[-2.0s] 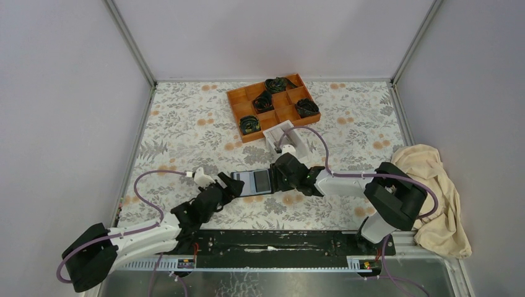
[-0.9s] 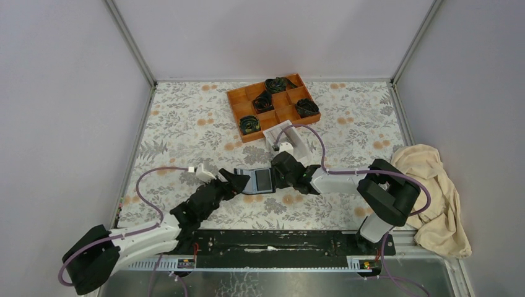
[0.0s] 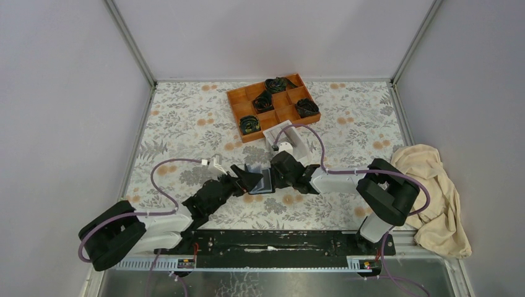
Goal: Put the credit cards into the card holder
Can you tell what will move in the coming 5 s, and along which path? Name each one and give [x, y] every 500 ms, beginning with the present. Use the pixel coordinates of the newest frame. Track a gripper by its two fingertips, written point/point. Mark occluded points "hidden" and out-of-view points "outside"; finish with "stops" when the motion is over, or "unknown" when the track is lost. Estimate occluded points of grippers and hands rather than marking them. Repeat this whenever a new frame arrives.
robot's left gripper: [252, 179]/[262, 175] [260, 180]/[269, 177] [267, 183]/[276, 179] [268, 185]/[277, 181] [269, 186]/[277, 181] [269, 186]/[276, 182] [270, 185]/[276, 182] [268, 185]/[274, 181] [261, 181]/[268, 179] [257, 181]/[262, 179] [256, 183]/[261, 181]
robot's right gripper: [272, 181]/[276, 179] [272, 180]/[276, 179] [273, 182]/[279, 181] [276, 181]/[284, 180] [280, 175]/[282, 174] [276, 167]/[276, 167] [265, 170]/[265, 170] stops

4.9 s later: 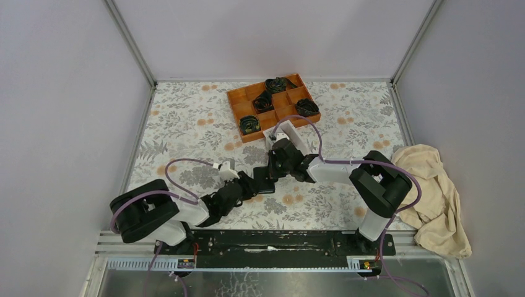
robot's right gripper: [267, 172]/[267, 172] [267, 172]/[267, 172] [265, 171]/[271, 170] [269, 168]/[274, 166] [272, 169]/[278, 167] [275, 170]/[280, 169] [276, 172]/[280, 171] [277, 173]/[278, 172] [273, 173]/[273, 173] [269, 173]/[269, 173] [267, 173]/[267, 173]

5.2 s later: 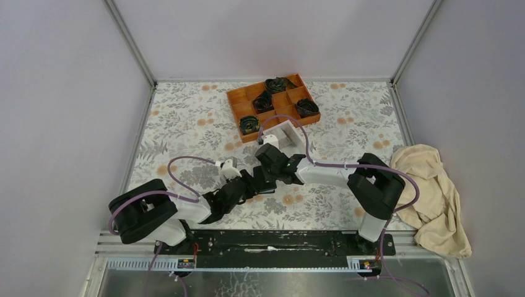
robot's left gripper: [256, 183]/[261, 181] [256, 183]/[261, 181] [256, 183]/[261, 182] [256, 183]/[261, 182] [256, 183]/[261, 182] [256, 183]/[261, 181] [256, 183]/[261, 181] [256, 183]/[261, 182] [256, 183]/[262, 181] [244, 178]/[256, 175] [231, 165]/[249, 162]
robot's right gripper: [267, 173]/[267, 173] [267, 173]/[267, 173] [266, 173]/[266, 173] [265, 174]/[265, 174] [266, 174]/[266, 174] [266, 175]/[266, 175] [267, 176]/[267, 176] [268, 177]/[268, 177] [263, 178]/[267, 178] [268, 183]/[277, 181] [278, 169]/[290, 166]

